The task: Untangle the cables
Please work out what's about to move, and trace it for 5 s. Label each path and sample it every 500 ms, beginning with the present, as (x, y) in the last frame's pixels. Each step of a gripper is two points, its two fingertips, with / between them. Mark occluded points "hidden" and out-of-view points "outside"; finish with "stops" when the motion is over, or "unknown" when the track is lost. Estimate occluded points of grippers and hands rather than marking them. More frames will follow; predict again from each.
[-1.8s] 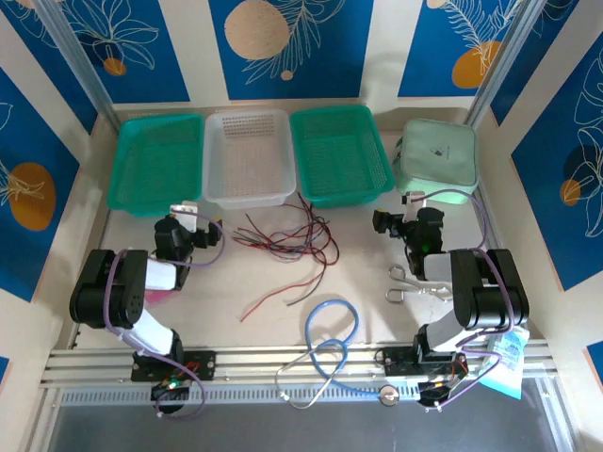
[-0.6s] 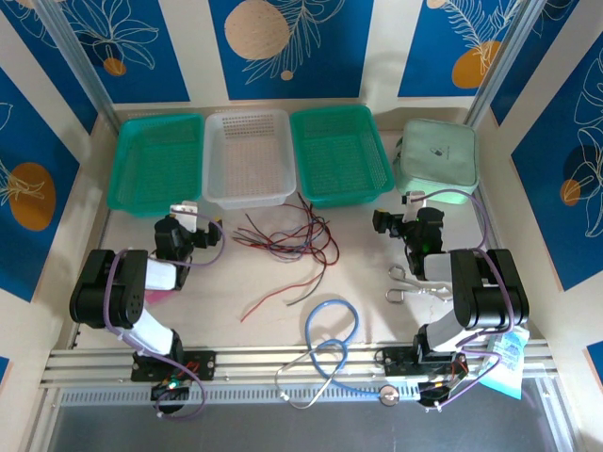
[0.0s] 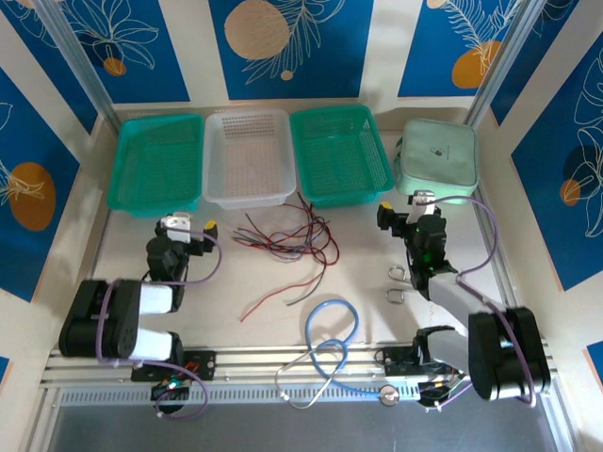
red cable: (298, 282) (298, 282) (298, 282) (298, 282) (298, 282) (298, 282) (298, 282) (305, 257) (314, 230) (325, 203) (329, 182)
black cable: (315, 273) (315, 273) (315, 273) (315, 273) (315, 273) (315, 273) (315, 273) (312, 254) (312, 236) (317, 216) (319, 199)
robot's left gripper: (177, 218)/(210, 221) (171, 212)/(207, 213) (205, 249)/(239, 256) (225, 257)/(258, 269) (232, 270)/(260, 283) (231, 294)/(249, 302) (244, 305)/(254, 310) (261, 298)/(261, 299) (303, 216)/(303, 216) (315, 177)/(315, 177) (313, 139)/(313, 140)
robot's right gripper: (388, 204)/(422, 205) (382, 212)/(416, 217) (340, 255)/(372, 262) (318, 268)/(337, 272) (312, 268)/(330, 272) (315, 265)/(335, 270) (316, 262)/(336, 268) (325, 262)/(344, 266) (343, 233)/(364, 230) (353, 221)/(378, 210) (359, 219)/(384, 203)

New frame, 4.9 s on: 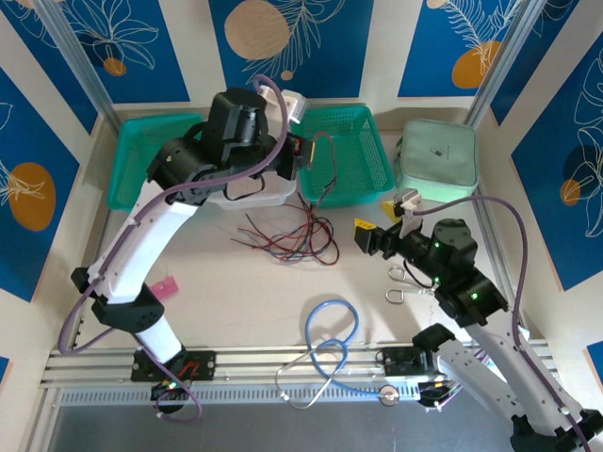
red cable: (329, 185) (329, 173) (329, 161) (336, 156) (351, 159) (340, 148) (314, 136) (281, 144) (238, 167) (212, 182) (213, 184)
black cable: (319, 202) (318, 189) (317, 177) (329, 172) (352, 178) (356, 168) (373, 148) (395, 143) (421, 151) (416, 137) (383, 121)
robot's left gripper: (311, 147)/(311, 147) (317, 107)/(317, 107) (317, 106)/(317, 106) (316, 110)/(316, 110) (319, 115)/(319, 115) (291, 115)/(291, 115) (230, 124)/(230, 124) (187, 141)/(187, 141) (165, 142)/(165, 142) (167, 145)/(167, 145) (169, 148)/(169, 148)
robot's right gripper: (357, 219)/(382, 205) (357, 216)/(383, 195) (344, 186)/(371, 155) (320, 178)/(339, 149) (347, 146)/(352, 139) (376, 132)/(377, 132) (412, 120)/(412, 120) (455, 125)/(455, 126) (474, 132)/(475, 132) (456, 88)/(456, 88) (412, 26)/(412, 26)

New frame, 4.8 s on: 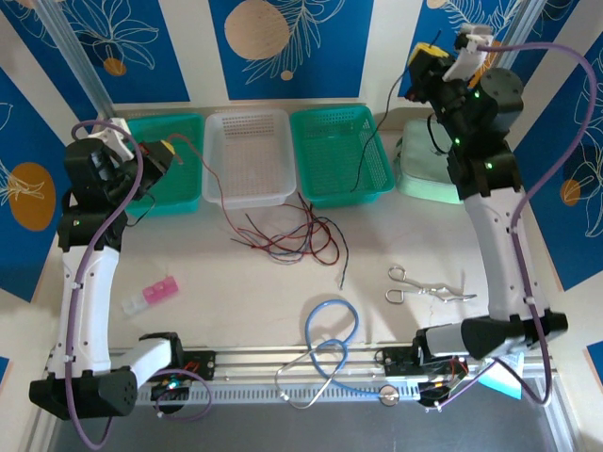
red cable: (213, 183) (213, 186) (214, 188) (214, 189) (215, 191) (213, 180) (193, 139) (161, 94) (139, 73) (139, 127) (179, 145)
black cable: (386, 110) (378, 137) (370, 164) (362, 174) (346, 172) (353, 167) stops
robot's left gripper: (168, 147)/(168, 147) (171, 152)/(171, 152) (172, 156)/(172, 156) (173, 158)/(173, 158) (172, 164)/(173, 164) (168, 156)/(168, 156) (146, 102)/(146, 102) (105, 27)/(105, 27) (82, 4)/(83, 4) (106, 75)/(106, 75) (146, 125)/(146, 125)
robot's right gripper: (421, 47)/(421, 47) (400, 25)/(401, 25) (367, 108)/(367, 108) (346, 149)/(346, 149) (333, 165)/(334, 165) (326, 151)/(347, 152) (334, 143)/(357, 146) (334, 153)/(358, 156) (342, 163)/(366, 166) (351, 171)/(375, 174) (348, 178)/(372, 181)

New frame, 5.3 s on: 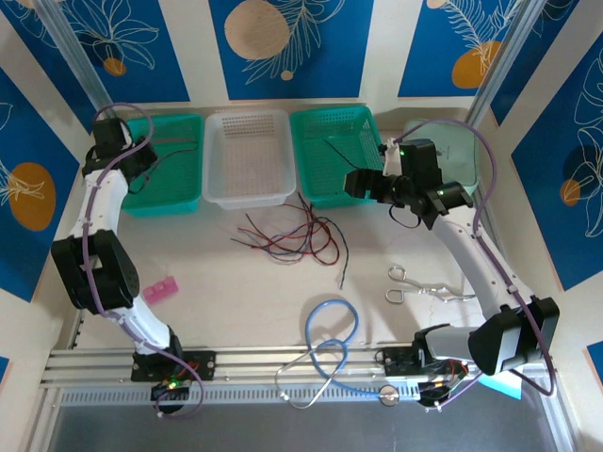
robot's left gripper: (148, 156)/(149, 155) (157, 177)/(157, 176) (172, 182)/(172, 182) (158, 180)/(178, 173) (162, 152)/(187, 147) (251, 242)/(272, 244) (271, 255)/(291, 257) (274, 254)/(294, 255) stops
robot's right gripper: (349, 183)/(374, 186) (349, 185)/(373, 188) (349, 185)/(373, 188) (351, 189)/(376, 192) (348, 235)/(372, 241) (348, 268)/(364, 271) (347, 275)/(353, 277) (344, 275)/(348, 277) stops

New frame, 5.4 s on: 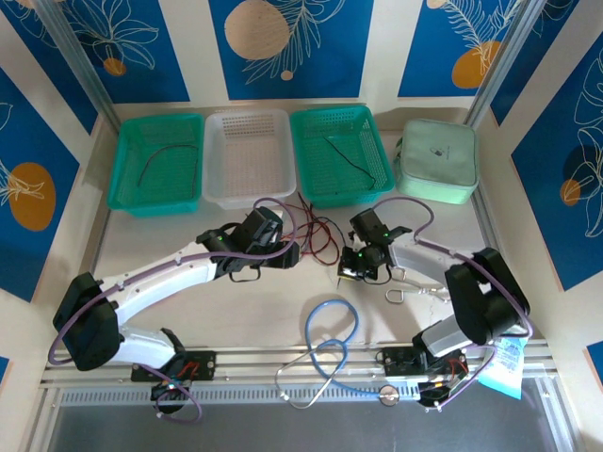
robot's left gripper: (273, 252)/(294, 254) (292, 251)/(308, 252) (318, 247)/(328, 247) (326, 247)/(332, 247) (327, 248)/(333, 248) (329, 247)/(330, 247) (328, 247)/(329, 247) (328, 247)/(329, 247) (328, 247)/(328, 247) (323, 247)/(323, 247) (316, 241)/(316, 241)
robot's right gripper: (343, 274)/(343, 274) (342, 257)/(342, 257) (338, 242)/(338, 242) (335, 241)/(335, 241) (334, 241)/(334, 241) (334, 241)/(334, 241) (334, 240)/(335, 242) (333, 240)/(335, 242) (333, 242)/(334, 242) (340, 250)/(340, 250) (342, 255)/(342, 255)

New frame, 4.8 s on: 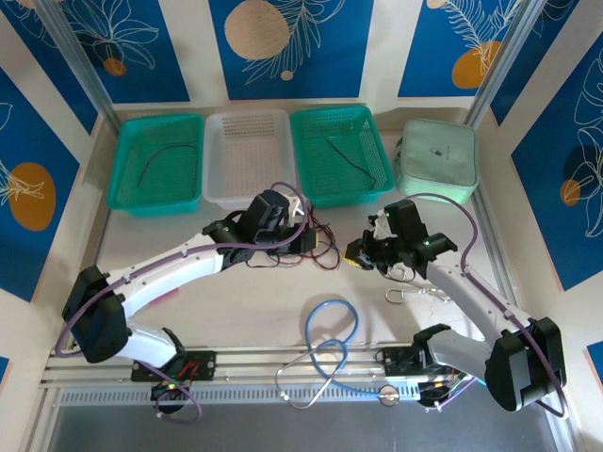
tangled bundle of coloured cables: (296, 241) (296, 240) (296, 241) (296, 243) (295, 243) (295, 243) (293, 245) (293, 245) (292, 248) stops
robot's left gripper: (315, 239)/(316, 239) (320, 235)/(320, 235) (318, 229)/(318, 230) (314, 224)/(315, 224) (318, 209)/(318, 209) (318, 209)/(318, 208) (316, 211)/(317, 211) (309, 210)/(322, 207) (298, 191)/(310, 187) stops
robot's right gripper: (345, 256)/(345, 257) (336, 246)/(343, 250) (345, 227)/(354, 224) (346, 221)/(354, 208) (327, 237)/(334, 221) (326, 224)/(333, 211) (322, 214)/(326, 206) (322, 210)/(322, 210) (319, 220)/(319, 220) (307, 225)/(307, 225) (302, 217)/(302, 216)

